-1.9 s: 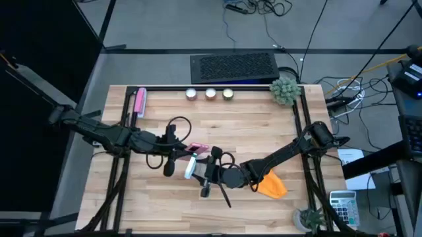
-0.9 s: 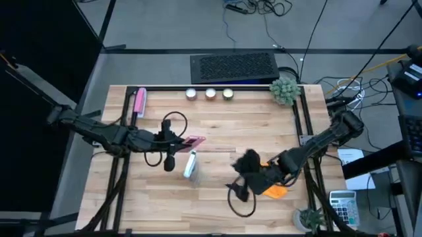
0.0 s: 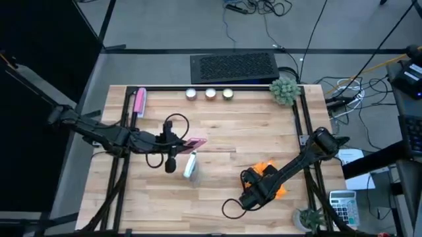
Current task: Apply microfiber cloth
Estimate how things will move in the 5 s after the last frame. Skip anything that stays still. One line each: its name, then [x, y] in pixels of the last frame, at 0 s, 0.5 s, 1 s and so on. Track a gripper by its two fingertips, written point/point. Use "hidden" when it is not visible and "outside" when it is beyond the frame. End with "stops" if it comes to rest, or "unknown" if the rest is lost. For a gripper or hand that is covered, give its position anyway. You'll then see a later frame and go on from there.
pink smartphone: [192, 145] [192, 145] [192, 145] [192, 145] [189, 151] [185, 156] [185, 158] [188, 158] [188, 151] stops
clear spray bottle: [193, 170] [193, 170] [193, 170] [193, 170] [193, 170] [193, 170] [194, 171] [195, 171] [194, 171] [176, 173] [166, 173]
orange microfiber cloth: [266, 180] [263, 180] [260, 181] [257, 181] [247, 172] [236, 163] [230, 159] [213, 170] [197, 158] [195, 152] [196, 147]
left gripper: [193, 147]/[193, 145] [193, 147]/[193, 145] [193, 147]/[193, 145] [193, 147]/[193, 145] [189, 153]/[189, 150] [185, 158]/[185, 155] [185, 161]/[186, 158] [188, 161]/[188, 157] [188, 156]/[189, 153] stops
right gripper: [248, 186]/[260, 170] [250, 185]/[259, 173] [251, 183]/[258, 176] [253, 182]/[256, 180] [245, 177]/[248, 175] [237, 172]/[239, 170] [232, 171]/[235, 169] [216, 181]/[219, 179] [199, 164]/[200, 161] [196, 157]/[198, 153] [196, 154]/[198, 151]

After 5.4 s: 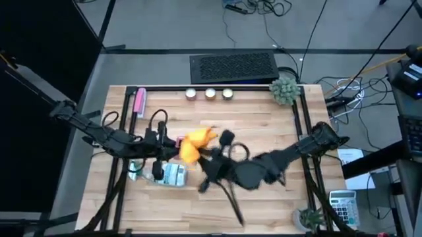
pink smartphone: [186, 148] [185, 145] [185, 142] [189, 140] [187, 140] [186, 147] [187, 155] [192, 157] [198, 164] [199, 169] [200, 168]
orange microfiber cloth: [196, 144] [196, 144] [197, 153] [192, 150] [197, 143] [209, 155] [229, 176] [244, 185] [237, 186] [224, 185] [226, 183]
left gripper: [187, 153]/[187, 149] [186, 148]/[186, 145] [186, 145]/[186, 142] [190, 144]/[189, 142] [187, 144]/[187, 142] [187, 150]/[186, 147] [189, 157]/[189, 155] [193, 159]/[193, 156] [197, 166]/[197, 164] [199, 172]/[199, 169] [200, 171]/[200, 168]
right gripper: [196, 152]/[198, 149] [196, 154]/[198, 151] [197, 164]/[199, 161] [189, 161]/[191, 157] [196, 153]/[198, 150] [211, 165]/[214, 162] [231, 186]/[233, 184] [241, 189]/[244, 187] [232, 187]/[237, 179] [218, 187]/[225, 171] [219, 187]/[226, 170]

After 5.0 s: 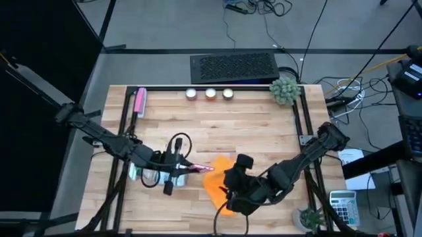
pink smartphone: [200, 168] [201, 166] [200, 167] [201, 167] [201, 167] [209, 169] [228, 167] [250, 162] [265, 158] [265, 160] [265, 163]
left gripper: [200, 171]/[200, 168] [200, 169]/[200, 165] [200, 170]/[200, 167] [200, 170]/[200, 167] [200, 169]/[200, 166] [199, 170]/[200, 164] [196, 171]/[198, 162] [194, 170]/[195, 160] stops
right gripper: [219, 187]/[226, 170] [227, 178]/[234, 157] [205, 188]/[206, 171] [204, 182]/[207, 166] [203, 173]/[205, 162] [209, 171]/[210, 166] [227, 171]/[228, 168] [249, 169]/[251, 167] [265, 167]/[268, 165] [260, 177]/[265, 171] [253, 189]/[260, 179]

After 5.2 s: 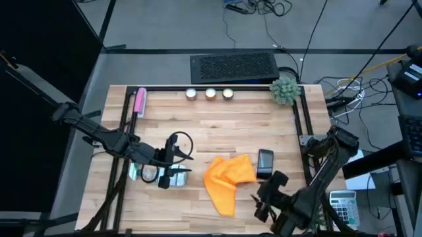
clear spray bottle: [160, 174] [160, 174] [160, 174] [160, 174] [160, 174] [160, 174] [161, 174] [167, 174] [181, 180] [186, 182] [186, 182]
orange microfiber cloth: [228, 181] [227, 181] [234, 163] [250, 144] [257, 138] stops
left gripper: [192, 170]/[194, 159] [190, 175]/[192, 164] [189, 176]/[191, 165] [189, 176]/[191, 165] [179, 179]/[181, 168] [163, 183]/[165, 172] [150, 187]/[151, 175] [148, 187]/[150, 176] [151, 186]/[153, 174] [153, 184]/[154, 174] [149, 187]/[148, 176]
right gripper: [251, 194]/[258, 182] [227, 181]/[230, 176] [224, 159]/[226, 156] [239, 140]/[240, 136] [231, 145]/[232, 138] [208, 162]/[209, 151] [188, 176]/[189, 162] [185, 183]/[187, 166] [199, 191]/[205, 171] [206, 194]/[212, 174] [206, 194]/[213, 176]

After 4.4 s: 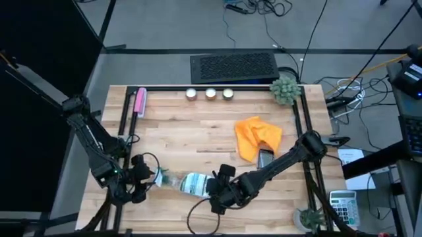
clear spray bottle: [187, 182] [186, 182] [185, 182] [185, 182] [185, 182] [185, 182] [184, 182] [186, 191] [188, 196] stops
left gripper: [154, 184]/[155, 173] [150, 187]/[149, 176] [146, 189]/[144, 178] [146, 190]/[144, 177] [147, 191]/[145, 178] [148, 191]/[146, 178] [149, 193]/[148, 179] [152, 195]/[152, 183] [155, 198]/[155, 187] [157, 200]/[158, 190] [161, 207]/[164, 197]
right gripper: [206, 194]/[212, 174] [206, 194]/[213, 175] [206, 195]/[213, 176] [202, 194]/[209, 174] [200, 194]/[208, 173] [202, 194]/[210, 173] [204, 194]/[210, 174] [207, 195]/[213, 177] [204, 200]/[209, 183] [189, 208]/[193, 197] [195, 211]/[198, 201]

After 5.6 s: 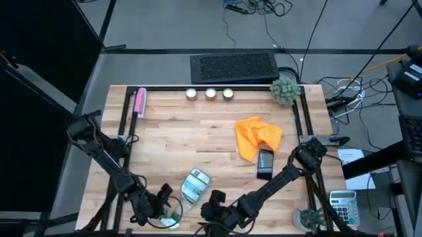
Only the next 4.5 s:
clear spray bottle: [188, 196] [188, 196] [188, 197] [186, 196] [185, 196] [185, 196] [185, 196] [179, 198] [171, 204] [166, 220]
left gripper: [167, 215]/[171, 206] [171, 216]/[174, 210] [172, 217]/[174, 212] [172, 219]/[175, 213] [173, 219]/[175, 214] [172, 216]/[174, 211] [172, 213]/[174, 209] [177, 214]/[178, 211] [180, 217]/[184, 208] [180, 217]/[184, 206]
right gripper: [201, 215]/[204, 205] [202, 215]/[205, 205] [202, 215]/[206, 205] [204, 213]/[209, 203] [205, 213]/[211, 201] [199, 213]/[204, 199] [192, 214]/[198, 198] [188, 212]/[193, 199] [183, 214]/[187, 202] [179, 213]/[183, 201]

